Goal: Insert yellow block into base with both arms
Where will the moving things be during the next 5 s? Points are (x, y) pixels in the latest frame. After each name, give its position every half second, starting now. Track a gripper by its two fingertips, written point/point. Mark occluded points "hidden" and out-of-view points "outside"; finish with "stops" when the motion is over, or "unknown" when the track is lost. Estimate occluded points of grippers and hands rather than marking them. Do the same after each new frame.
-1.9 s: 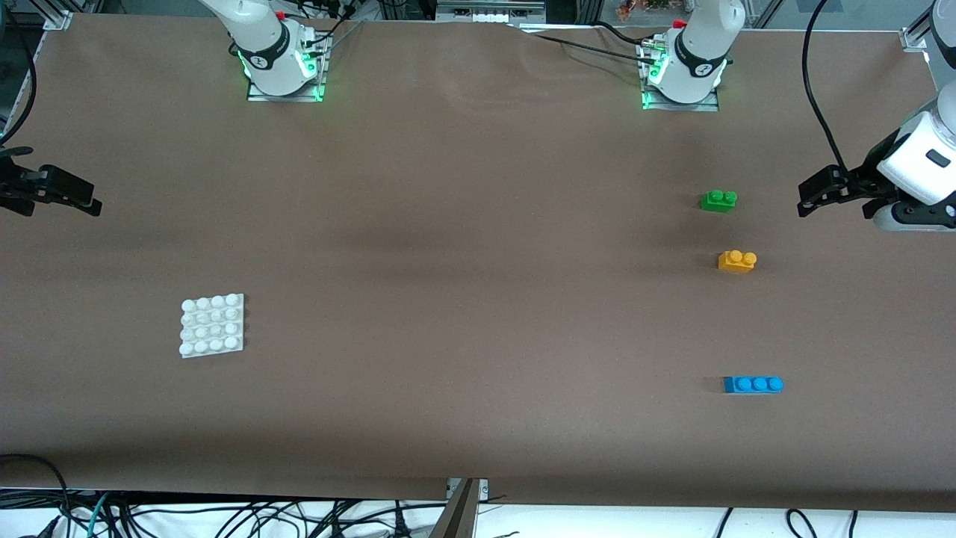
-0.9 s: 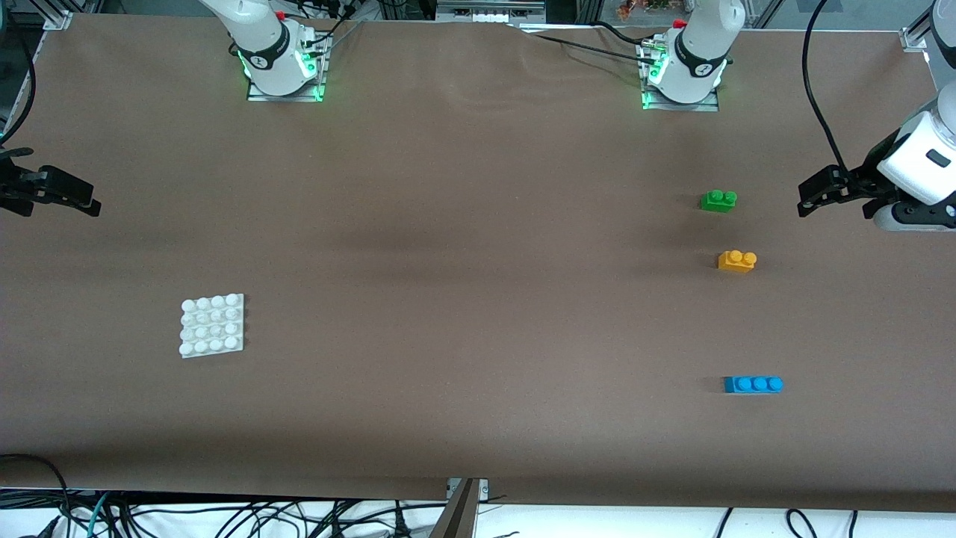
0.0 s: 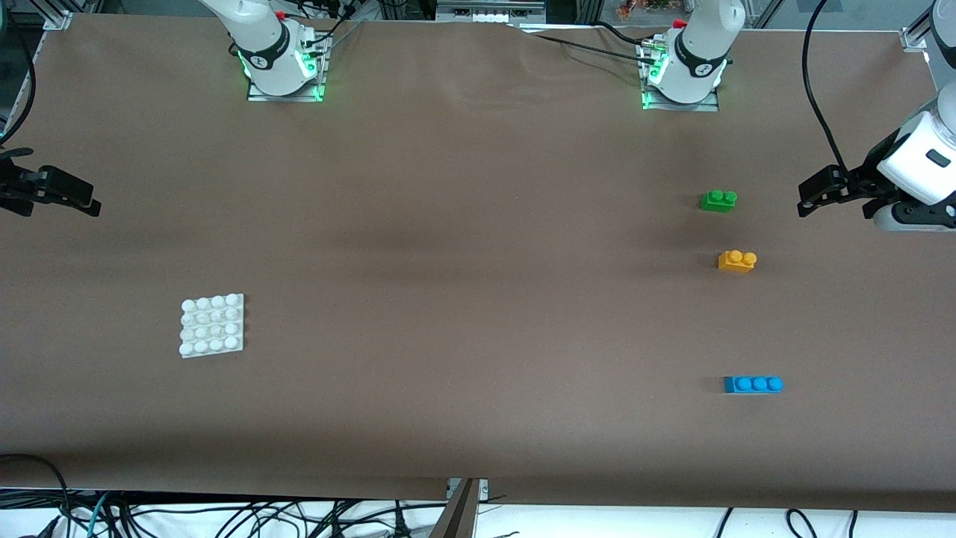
robot's right gripper: (34, 210)/(95, 210) (34, 210)/(95, 211) (34, 210)/(96, 211) (34, 210)/(95, 211) (32, 212)/(94, 213) (67, 258)/(122, 260) (125, 312)/(171, 314) (156, 330)/(199, 330) (173, 332)/(215, 329) (177, 332)/(219, 327) (181, 332)/(222, 327)

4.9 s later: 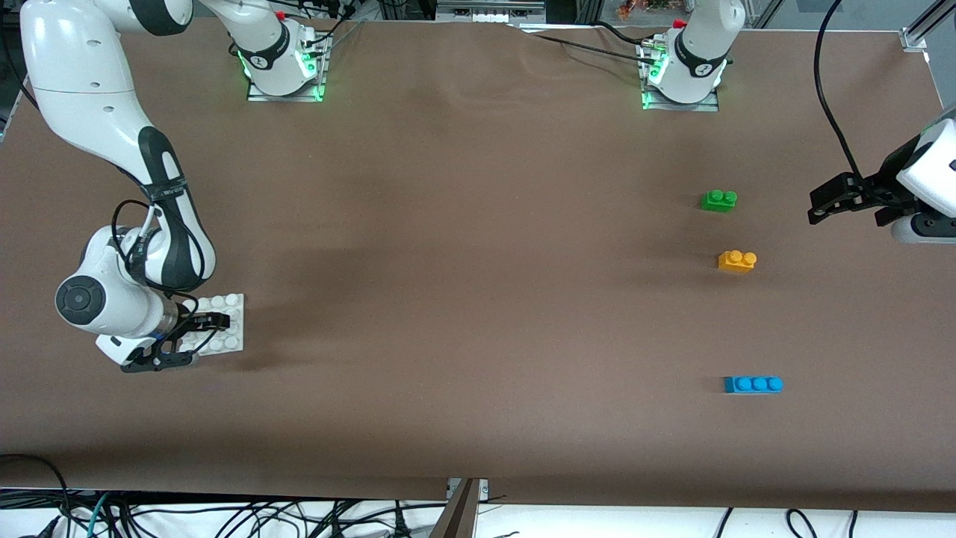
white studded base plate: (212, 326) (222, 326) (270, 328) (335, 324) (398, 319) (447, 304) (496, 290) (512, 284) (521, 279) (526, 282) (529, 282)
robot's right gripper: (181, 332)/(221, 327) (190, 334)/(230, 329) (239, 337)/(278, 334) (303, 338)/(342, 335) (371, 324)/(410, 322) (428, 310)/(467, 308) (471, 297)/(510, 294) (490, 288)/(528, 284) (496, 284)/(533, 283) (501, 285)/(539, 283) (501, 295)/(542, 292)

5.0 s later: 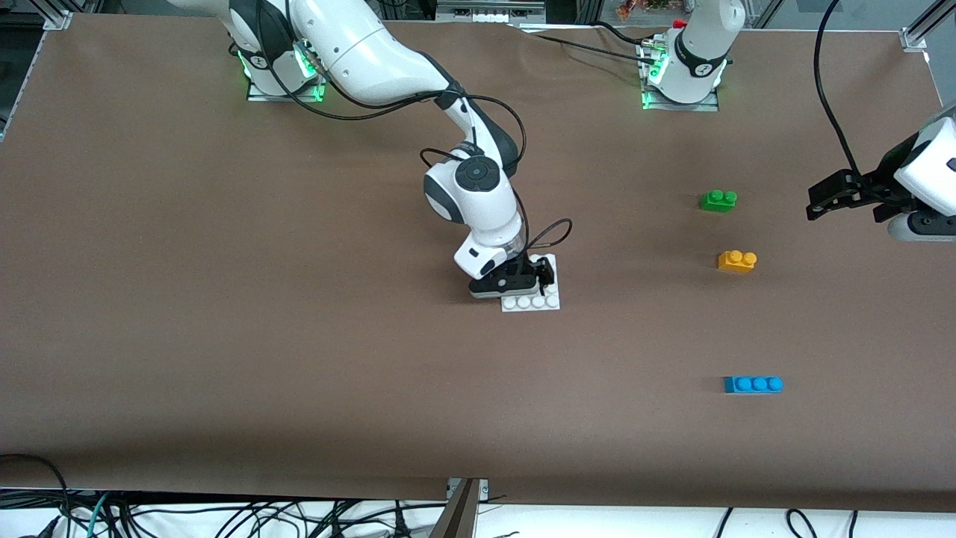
robot's left gripper: (812, 213)/(873, 214) (812, 213)/(874, 214) (813, 213)/(875, 214) (813, 212)/(875, 213) (812, 210)/(873, 211) (809, 209)/(869, 209) (807, 217)/(867, 219) (796, 252)/(848, 258) (746, 254)/(790, 261) (729, 254)/(770, 261) (718, 254)/(756, 260)
robot's right gripper: (500, 296)/(541, 293) (398, 347)/(444, 343) (281, 358)/(331, 354) (146, 332)/(202, 336) (47, 236)/(106, 246) (20, 223)/(83, 232) stops

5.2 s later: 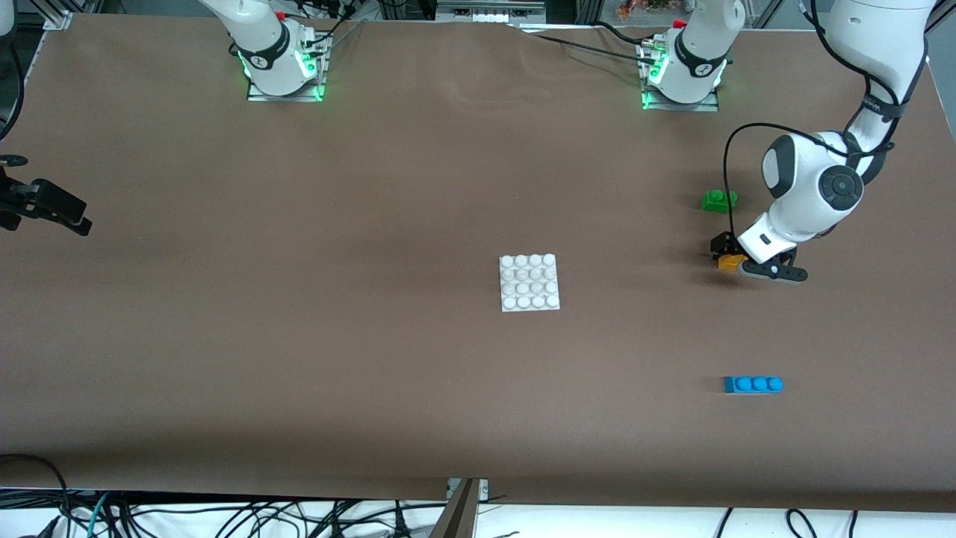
yellow block: (736, 262) (733, 262) (707, 261) (680, 260) (659, 260) hidden hidden hidden hidden hidden hidden
robot's left gripper: (716, 257)/(754, 263) (713, 258)/(747, 265) (720, 263)/(747, 268) (706, 255)/(736, 261) (617, 258)/(649, 259) (535, 264)/(564, 259) (520, 270)/(547, 267) stops

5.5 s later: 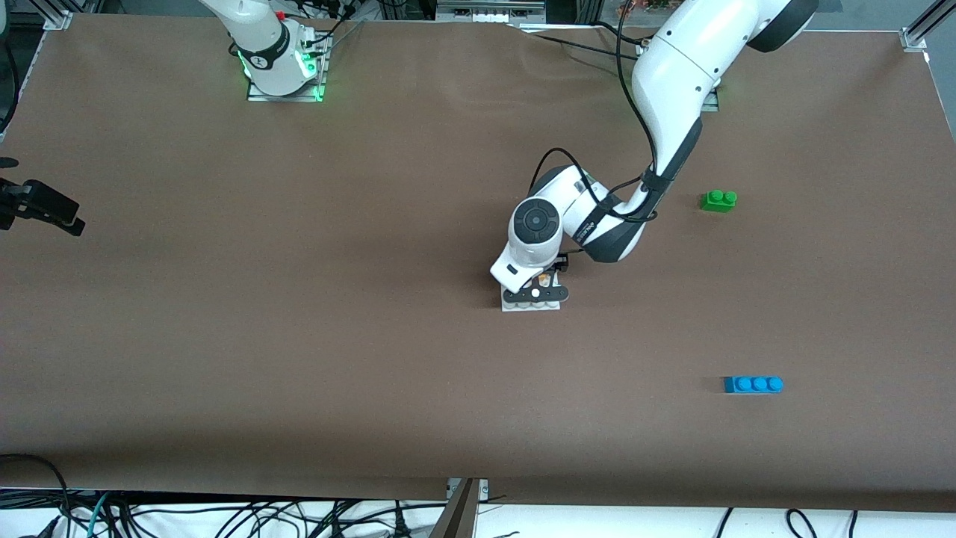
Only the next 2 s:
robot's left gripper: (515, 271)/(546, 270) (510, 269)/(551, 265) (568, 234)/(617, 224) (679, 221)/(736, 216) (755, 188)/(812, 187)

